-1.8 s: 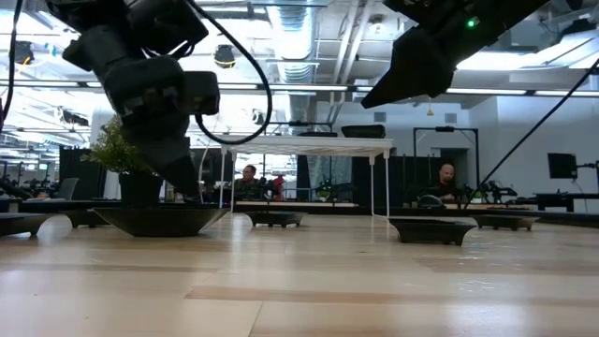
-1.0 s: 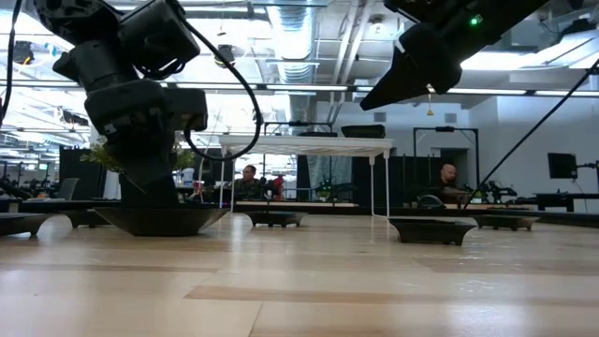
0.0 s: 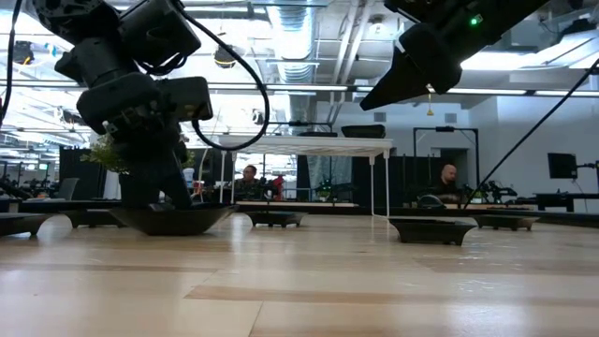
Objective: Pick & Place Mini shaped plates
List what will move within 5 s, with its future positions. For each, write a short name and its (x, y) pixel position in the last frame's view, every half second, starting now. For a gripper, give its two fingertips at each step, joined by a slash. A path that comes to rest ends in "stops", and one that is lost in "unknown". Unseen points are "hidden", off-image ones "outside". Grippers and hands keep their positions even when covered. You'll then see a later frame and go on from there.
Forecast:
black glossy dish: (174, 220) (206, 169) (239, 118) (252, 111) (248, 116) (248, 119) (246, 122) (246, 121) (248, 119) (255, 116) (260, 118)
robot's left gripper: (190, 228)/(189, 228) (201, 213)/(201, 213) (231, 130)/(231, 130) (235, 118)/(235, 118) (229, 125)/(229, 125) (228, 128)/(228, 128) (227, 130)/(227, 130) (228, 129)/(228, 129) (229, 127)/(229, 127) (233, 122)/(233, 122) (238, 121)/(238, 121)
robot's right gripper: (363, 107)/(364, 106) (363, 107)/(364, 106) (358, 105)/(360, 104) (336, 91)/(340, 92) (282, 73)/(288, 74) (275, 75)/(280, 76) (277, 90)/(282, 91) (265, 107)/(280, 107) (267, 107)/(280, 109) (271, 107)/(276, 108) (274, 105)/(274, 105)

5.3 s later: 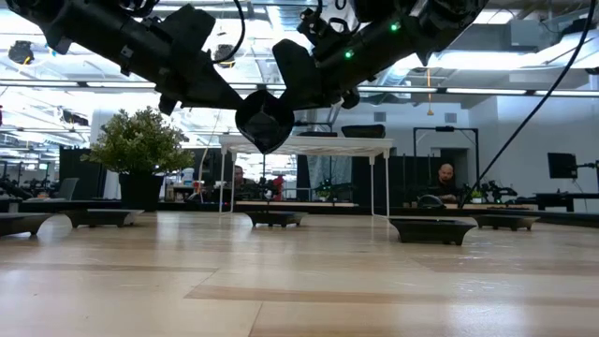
black glossy dish: (265, 121) (283, 84) (321, 63) (308, 102) (307, 123) (313, 130) stops
robot's right gripper: (274, 107)/(274, 107) (297, 70)/(297, 70) (336, 64)/(336, 64) (314, 97)/(314, 97) (316, 115)/(316, 115) (322, 119)/(326, 121) (315, 109)/(319, 110) (295, 97)/(295, 97) (278, 95)/(278, 95) (294, 102)/(294, 102) (304, 101)/(304, 101)

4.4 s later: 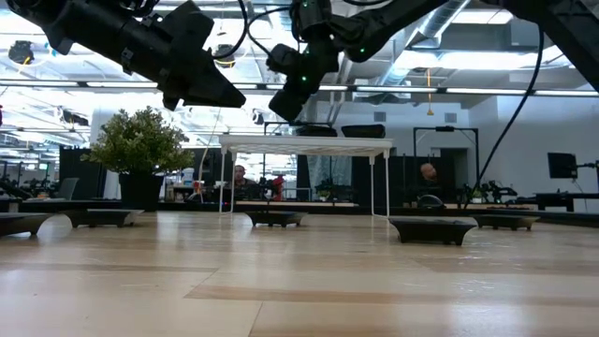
robot's left gripper: (242, 121)/(245, 119) (243, 121)/(245, 119) (243, 121)/(245, 119) (243, 121)/(245, 119) (249, 105)/(251, 102) stops
robot's right gripper: (292, 98)/(292, 98) (302, 102)/(302, 102) (311, 95)/(311, 95) (325, 82)/(325, 82) (362, 94)/(362, 94) (359, 108)/(359, 108) (359, 112)/(359, 112) (350, 119)/(350, 119) (343, 120)/(343, 120) (344, 123)/(344, 123) (326, 123)/(326, 123)

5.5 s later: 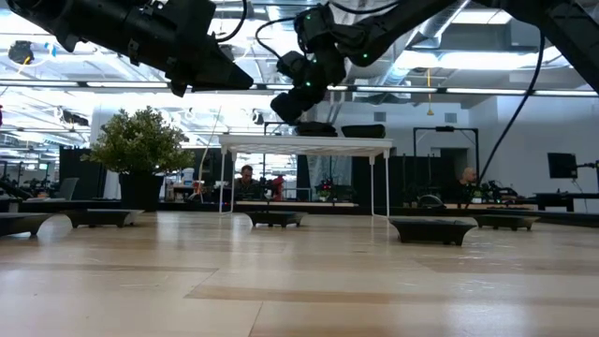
robot's right gripper: (298, 107)/(298, 107) (300, 110)/(300, 110) (309, 107)/(309, 107) (319, 98)/(319, 98) (346, 84)/(346, 84) (356, 109)/(356, 109) (349, 117)/(349, 117) (331, 120)/(331, 120) (318, 84)/(318, 84) (348, 68)/(348, 68) (409, 89)/(409, 89)

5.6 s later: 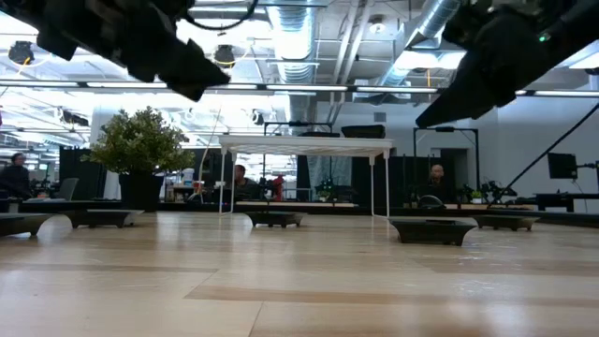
robot's left gripper: (231, 103)/(221, 97) (274, 153)/(267, 156) (278, 217)/(272, 227) (271, 224)/(265, 237) (271, 226)/(266, 236) (268, 230)/(267, 233) (267, 226)/(267, 226) (277, 217)/(274, 221) (271, 220)/(264, 234) (271, 224)/(265, 237) (275, 228)/(270, 239)
robot's right gripper: (419, 121)/(419, 122) (406, 131)/(407, 132) stops

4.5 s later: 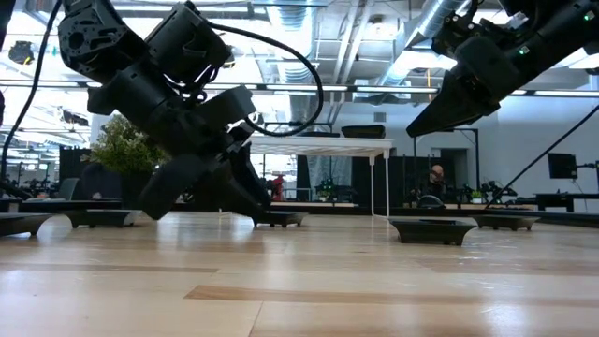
black footed mini plate: (278, 219) (279, 218) (278, 219) (275, 196) (269, 137) (265, 91) (263, 98) (262, 113) (261, 128) stops
robot's left gripper: (271, 224)/(265, 237) (275, 228)/(270, 239) (272, 232)/(270, 238) (272, 234)/(272, 234) (281, 162)/(281, 162) (261, 96)/(261, 96) (254, 112)/(254, 112) (260, 121)/(260, 122) (259, 135)/(259, 136) stops

